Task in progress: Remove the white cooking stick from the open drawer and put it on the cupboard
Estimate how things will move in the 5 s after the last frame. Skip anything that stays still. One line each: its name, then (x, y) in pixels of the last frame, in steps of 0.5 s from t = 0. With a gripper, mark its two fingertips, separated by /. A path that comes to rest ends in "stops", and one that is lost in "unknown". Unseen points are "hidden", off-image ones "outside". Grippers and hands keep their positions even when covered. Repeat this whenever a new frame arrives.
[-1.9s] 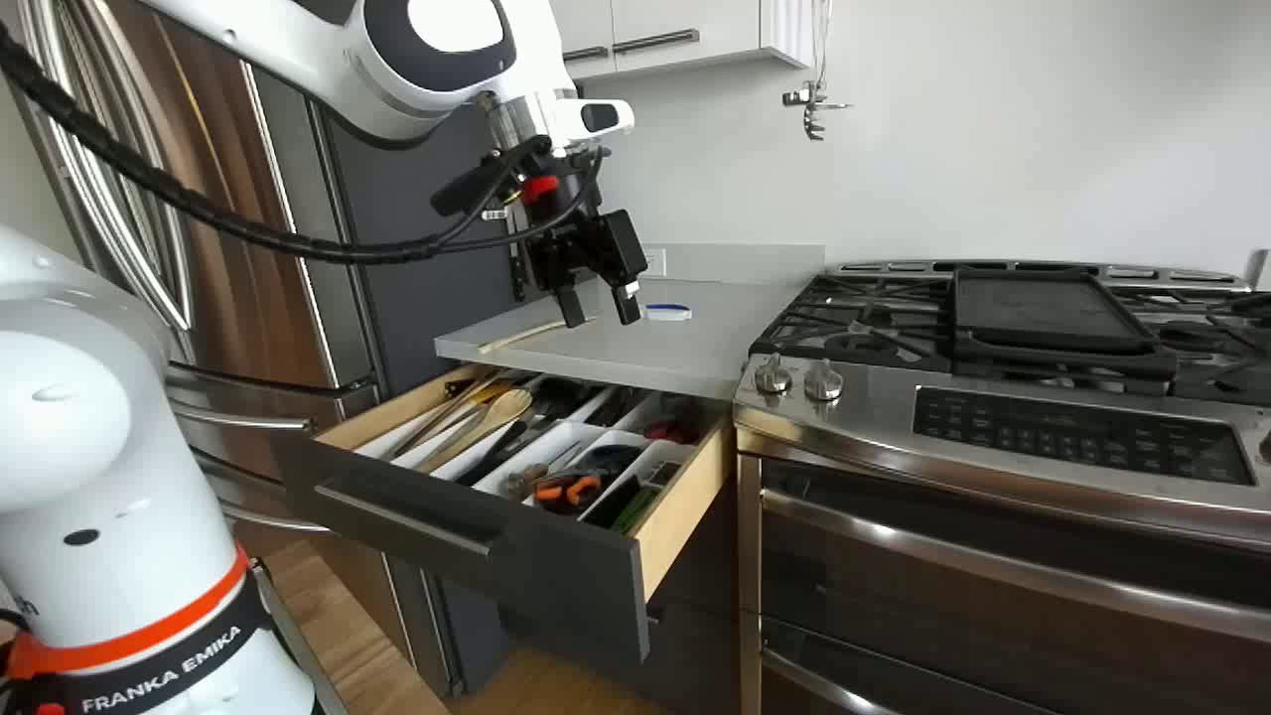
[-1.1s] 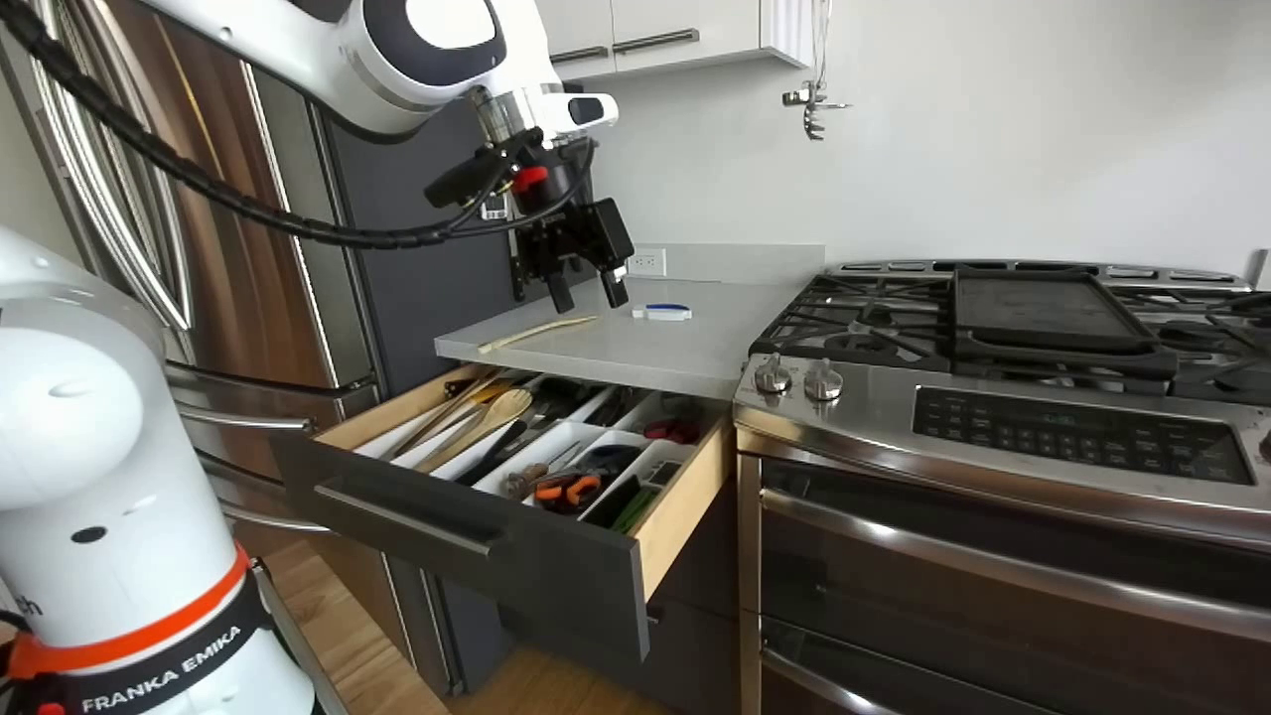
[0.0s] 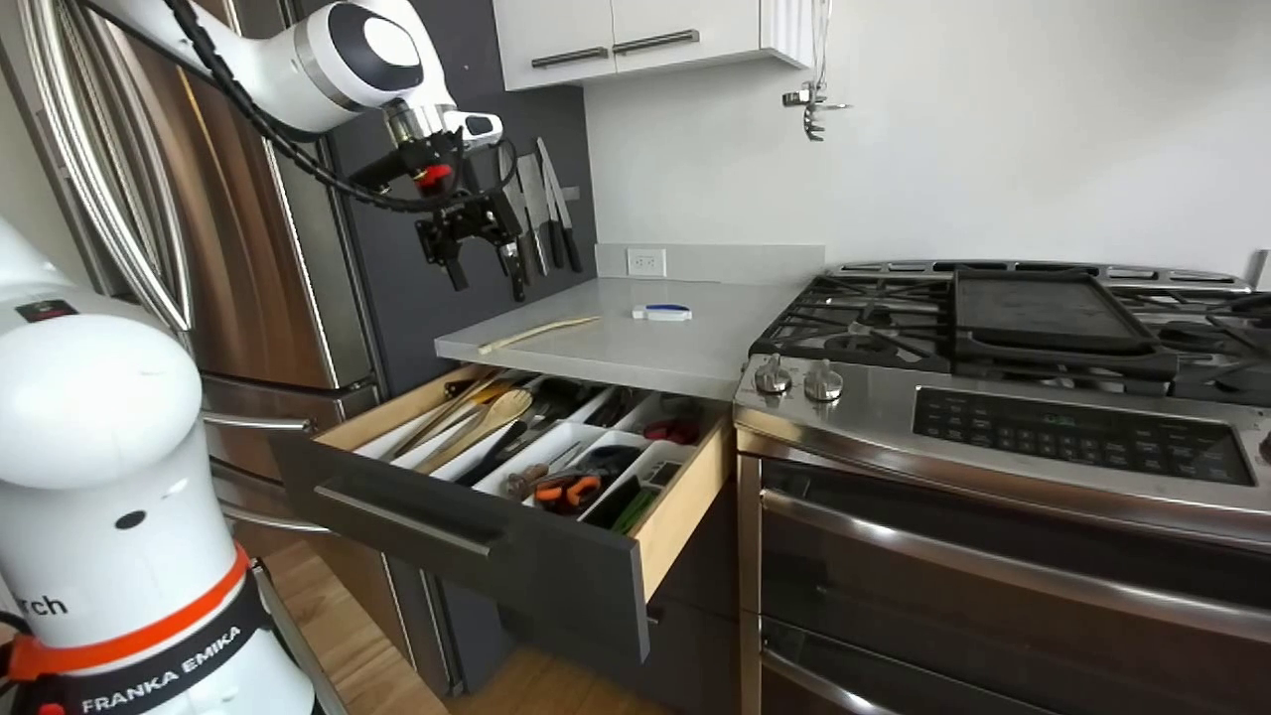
gripper: (514, 273)/(467, 287) (505, 302)/(457, 306) (474, 370)/(427, 363) (460, 401)/(421, 391) (456, 411)/(422, 401) (459, 418)/(431, 409) (456, 420)/(436, 413) (459, 417)/(443, 411) (460, 413)/(452, 410) (460, 413)/(453, 410) (456, 404)/(448, 401)

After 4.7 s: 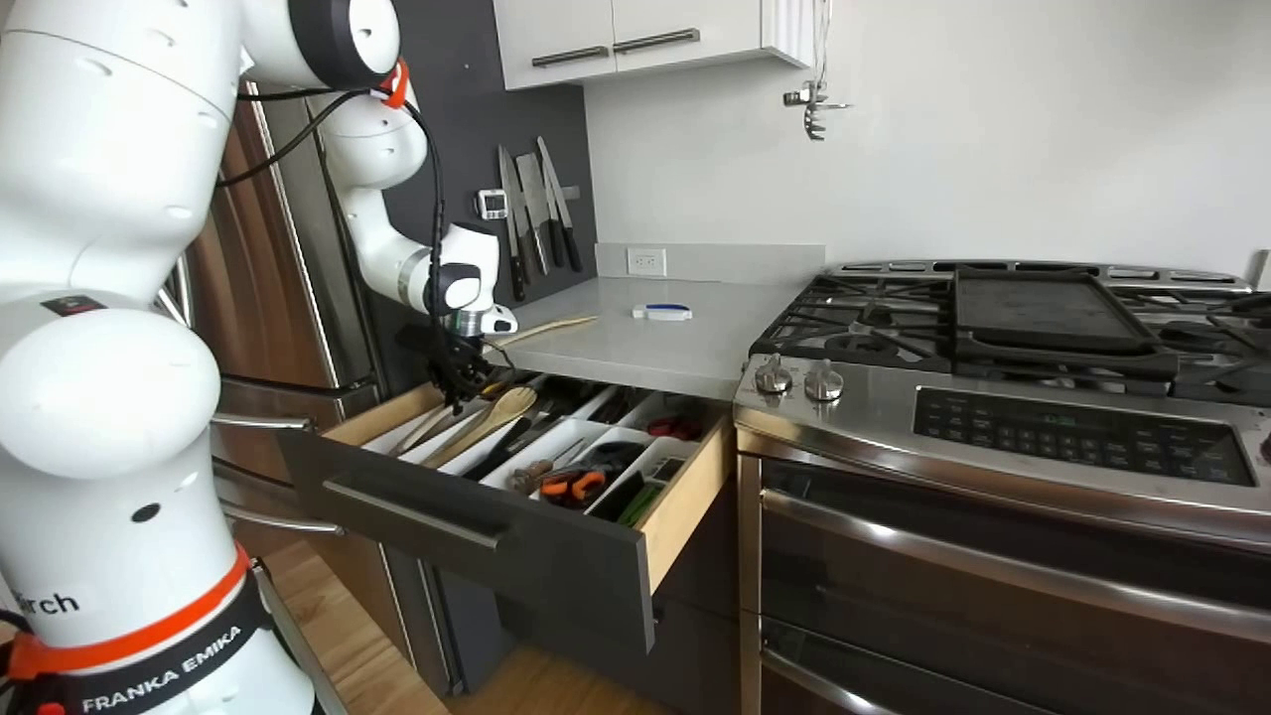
white spatula with orange head: (453, 405) (444, 385) (435, 365) (431, 340) (447, 307) (492, 281) (532, 282) (551, 303) (564, 317) (568, 328) (568, 328)
gripper: (457, 411)/(450, 409) (454, 401)/(446, 399) (436, 391)/(426, 388) (428, 365)/(418, 363) (442, 325)/(432, 321) (489, 290)/(482, 285) (542, 280)/(536, 275) (554, 308)/(550, 303) (568, 317)/(562, 314) (572, 322)/(561, 316) (577, 321)/(547, 307)

